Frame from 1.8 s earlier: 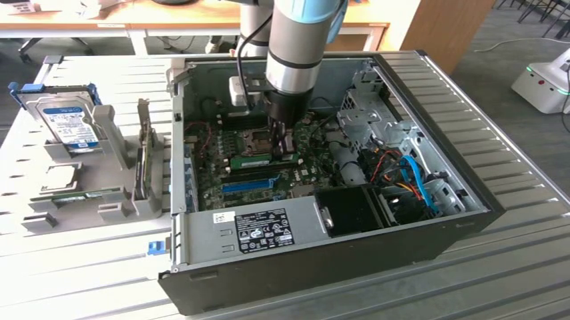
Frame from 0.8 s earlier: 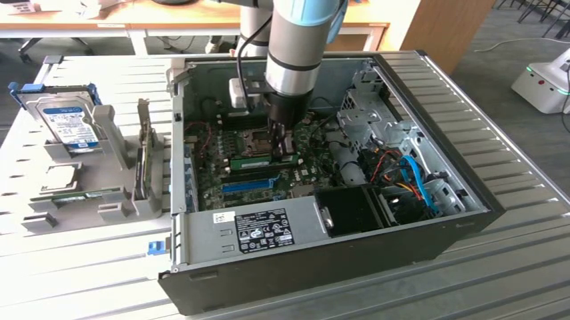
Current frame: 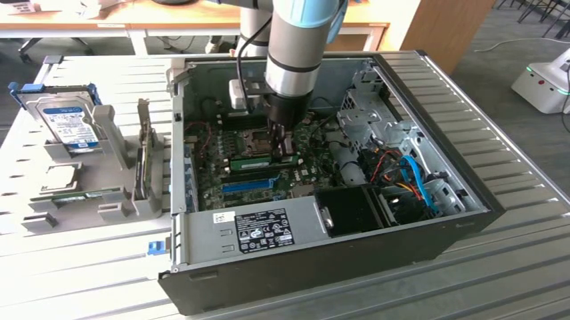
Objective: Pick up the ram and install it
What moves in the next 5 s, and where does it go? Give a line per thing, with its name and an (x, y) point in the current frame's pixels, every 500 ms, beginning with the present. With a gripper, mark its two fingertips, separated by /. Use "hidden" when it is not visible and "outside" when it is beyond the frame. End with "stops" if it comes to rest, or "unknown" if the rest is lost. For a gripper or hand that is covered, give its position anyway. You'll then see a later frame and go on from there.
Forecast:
black robot gripper: (277, 162)/(276, 156) (277, 162)/(276, 156) (277, 162)/(276, 156) (277, 165)/(276, 154) (277, 165)/(275, 152) (277, 165)/(275, 152) (277, 163)/(275, 151) (277, 161)/(275, 149) (276, 158)/(275, 148) stops

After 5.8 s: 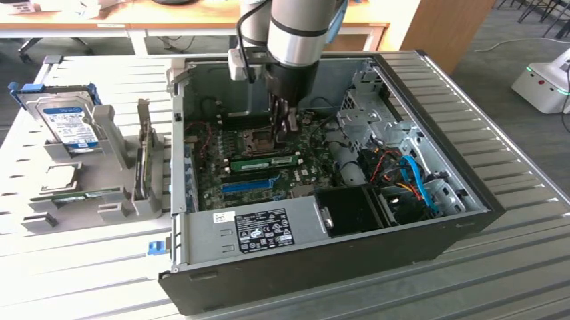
black robot gripper: (276, 141)/(273, 140) (276, 137)/(273, 136) (276, 132)/(273, 134) (276, 128)/(273, 132) (277, 125)/(274, 130) (277, 121)/(275, 127) (278, 117)/(275, 124) (279, 114)/(276, 122) (279, 111)/(277, 121) stops

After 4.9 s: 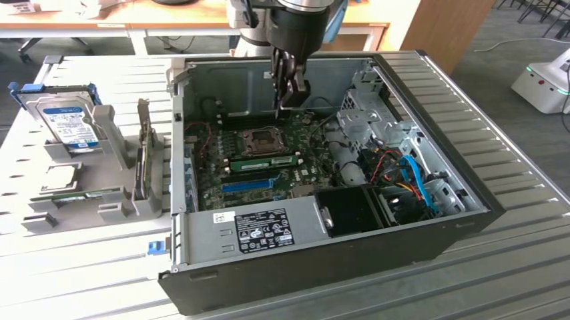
black robot gripper: (281, 108)/(277, 118) (281, 107)/(278, 118) (281, 106)/(278, 117) (281, 103)/(278, 115) (281, 102)/(278, 115) (281, 102)/(278, 115) (281, 102)/(278, 115) (283, 102)/(280, 114) (287, 101)/(283, 113) (291, 101)/(287, 113) (296, 100)/(291, 112)

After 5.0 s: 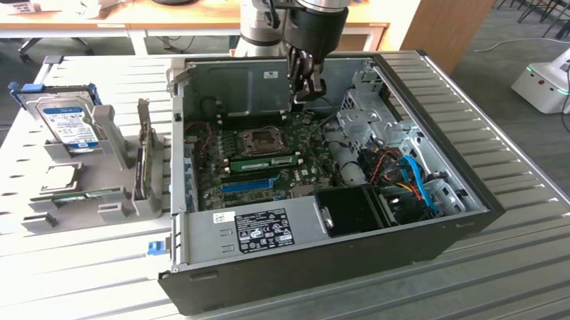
black robot gripper: (296, 100)/(291, 112) (298, 101)/(293, 112) (300, 101)/(295, 112) (302, 101)/(297, 112) (305, 101)/(299, 112) (305, 101)/(300, 112) (305, 103)/(300, 113) (305, 105)/(299, 115) (304, 108)/(299, 117) (303, 111)/(299, 118) (303, 114)/(298, 120)

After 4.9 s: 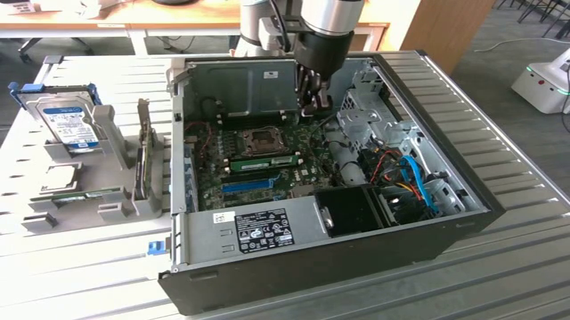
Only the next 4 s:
black robot gripper: (303, 114)/(298, 120) (302, 117)/(298, 122) (302, 121)/(297, 125) (302, 124)/(297, 127) (301, 128)/(297, 130) (301, 131)/(297, 132) (301, 133)/(297, 133) stops

